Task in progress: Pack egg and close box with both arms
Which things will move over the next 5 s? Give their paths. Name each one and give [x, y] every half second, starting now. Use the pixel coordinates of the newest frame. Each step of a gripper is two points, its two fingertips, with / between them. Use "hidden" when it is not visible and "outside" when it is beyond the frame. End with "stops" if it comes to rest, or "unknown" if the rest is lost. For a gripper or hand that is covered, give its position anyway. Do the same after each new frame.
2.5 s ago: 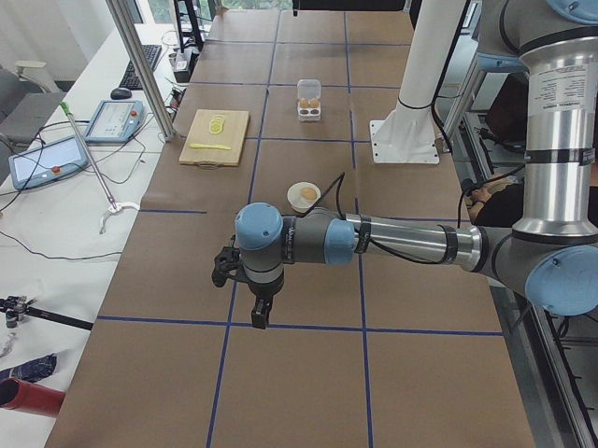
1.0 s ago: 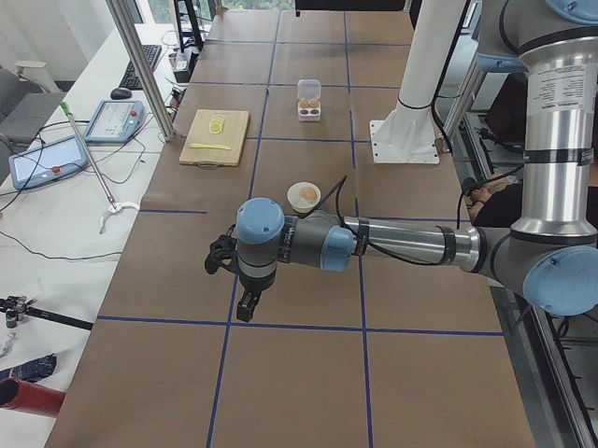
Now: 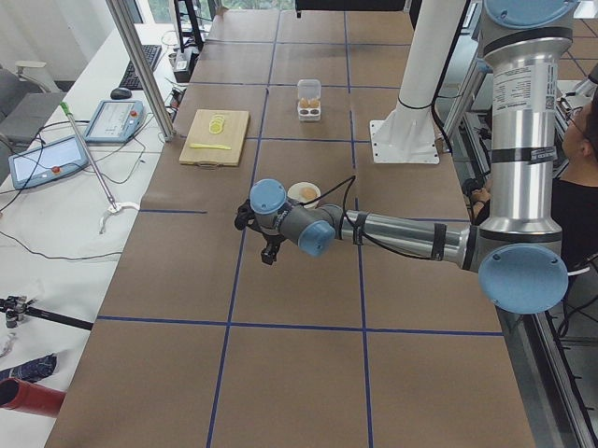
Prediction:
robot's left gripper: [273, 261]/[285, 236] [288, 226]/[297, 204] [288, 204]/[296, 185] [293, 200]/[300, 186] [303, 199]/[308, 184] [306, 200]/[311, 185] [308, 198]/[313, 184] [308, 198]/[313, 185] [307, 200]/[312, 187] [304, 202]/[309, 190] [305, 203]/[310, 192]

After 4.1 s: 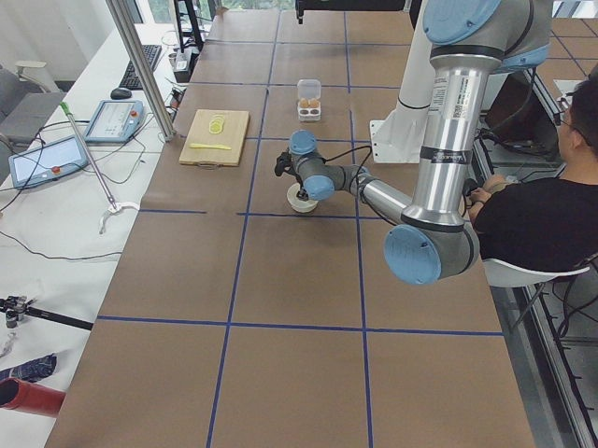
robot's left gripper: [306, 200]/[311, 188] [304, 202]/[309, 190] [305, 204]/[310, 192] [304, 205]/[309, 193] [304, 206]/[309, 194] [303, 206]/[308, 196] [301, 203]/[305, 193] [288, 184]/[292, 174] [292, 148]/[293, 138] [309, 116]/[306, 107] [310, 107]/[307, 99]

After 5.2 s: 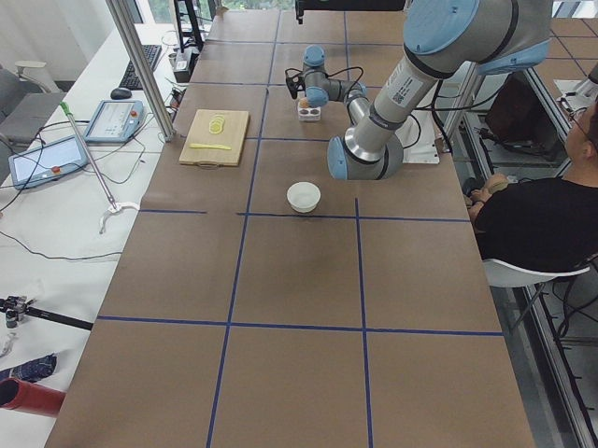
robot's left gripper: [312, 108]/[308, 99] [313, 108]/[310, 100] [314, 111]/[310, 101] [315, 112]/[309, 96] [301, 123]/[297, 106] [264, 161]/[267, 143] [237, 198]/[246, 179] [228, 218]/[240, 198] [226, 250]/[243, 228] [221, 291]/[242, 266] [224, 315]/[244, 288]
robot's right gripper: [301, 27]/[299, 22] [301, 27]/[299, 22] [301, 26]/[299, 22] [301, 26]/[299, 22] [298, 32]/[297, 28] [292, 55]/[293, 49] [303, 100]/[305, 91] [310, 103]/[313, 96] [289, 62]/[295, 58] [277, 25]/[281, 22] [277, 11]/[278, 6]

